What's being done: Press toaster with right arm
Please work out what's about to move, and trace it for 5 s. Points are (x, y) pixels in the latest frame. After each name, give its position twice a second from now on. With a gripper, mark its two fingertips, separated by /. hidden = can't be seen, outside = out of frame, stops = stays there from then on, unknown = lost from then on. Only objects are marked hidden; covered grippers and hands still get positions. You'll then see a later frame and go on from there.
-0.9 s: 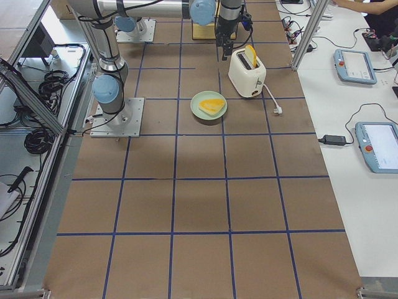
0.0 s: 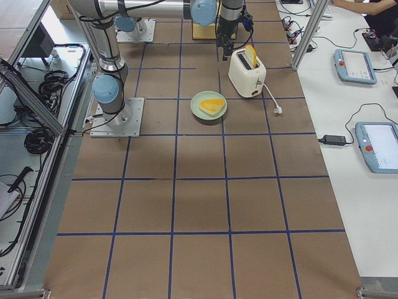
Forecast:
black robot gripper: (224, 60)/(226, 59) (236, 64)/(237, 63) (247, 68)/(249, 67) (258, 72)/(260, 71) (262, 78)/(264, 77) (261, 81)/(263, 80) (260, 83)/(261, 82) (259, 85)/(261, 84) (261, 84)/(262, 84) (263, 83)/(265, 82) (265, 81)/(267, 81)

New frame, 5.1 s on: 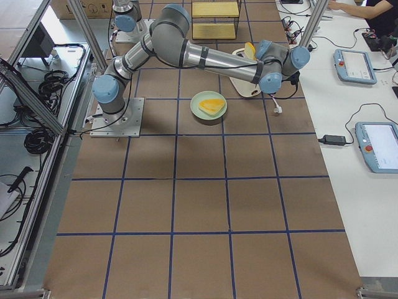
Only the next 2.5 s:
black robot gripper: (266, 81)/(267, 80) (269, 70)/(271, 69) (265, 58)/(267, 57) (241, 47)/(244, 45) (230, 50)/(232, 49) (220, 57)/(223, 56)

